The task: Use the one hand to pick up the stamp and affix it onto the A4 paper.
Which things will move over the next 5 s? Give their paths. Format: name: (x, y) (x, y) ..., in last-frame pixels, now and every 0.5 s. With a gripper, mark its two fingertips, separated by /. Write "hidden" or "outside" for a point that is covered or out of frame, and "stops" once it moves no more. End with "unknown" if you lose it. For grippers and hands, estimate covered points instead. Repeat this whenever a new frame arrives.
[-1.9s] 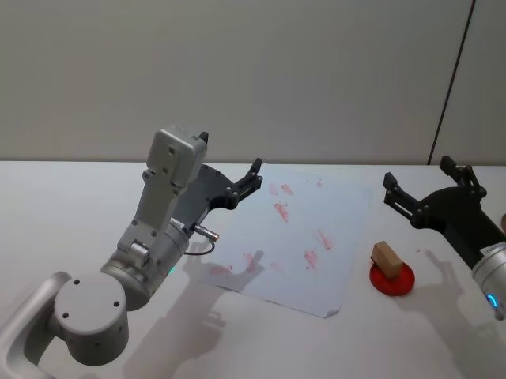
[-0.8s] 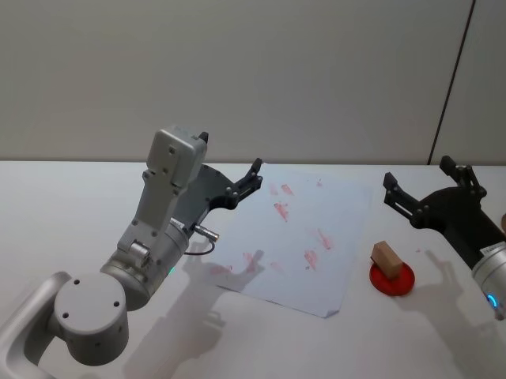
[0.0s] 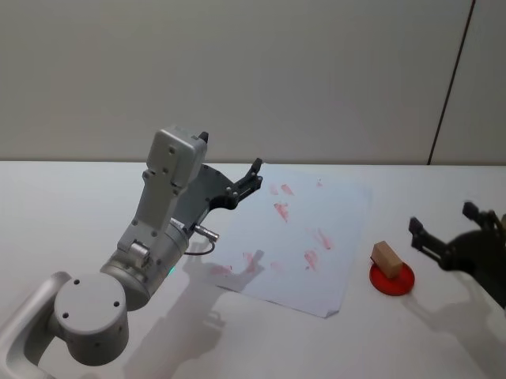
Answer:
wooden block stamp: (387, 260) (387, 260) (387, 260) (387, 260) (387, 260) (386, 260) (386, 260) (387, 256) (384, 228) (360, 192) (332, 197)
robot's right gripper: (412, 227)/(462, 211) (411, 262)/(457, 243) (389, 272)/(432, 250) (372, 274)/(413, 251) (365, 273)/(407, 251) (365, 270)/(397, 253) (373, 265)/(387, 258) (376, 263)/(386, 258) (373, 231)/(383, 226) (349, 195)/(359, 191) (322, 199)/(331, 195)

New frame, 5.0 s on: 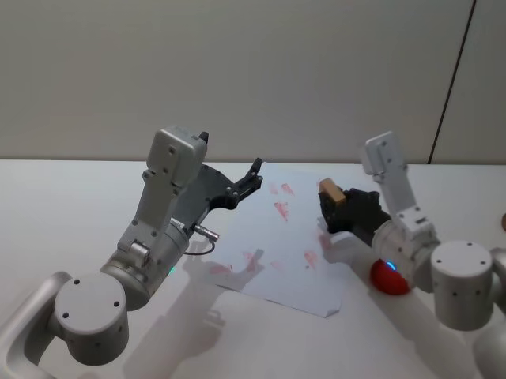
wooden block stamp: (332, 197) (333, 207) (334, 217) (335, 222) (334, 219) (355, 192) (376, 166) (408, 209) (421, 246) (413, 252) (404, 257)
robot's right gripper: (322, 199)/(331, 195) (316, 214)/(325, 210) (325, 224)/(334, 220) (328, 229)/(337, 226) (326, 223)/(335, 219) (316, 171)/(326, 168) (361, 168)/(372, 166) (395, 212)/(406, 209) (409, 250)/(420, 246) (403, 262)/(413, 258) (392, 259)/(401, 254)

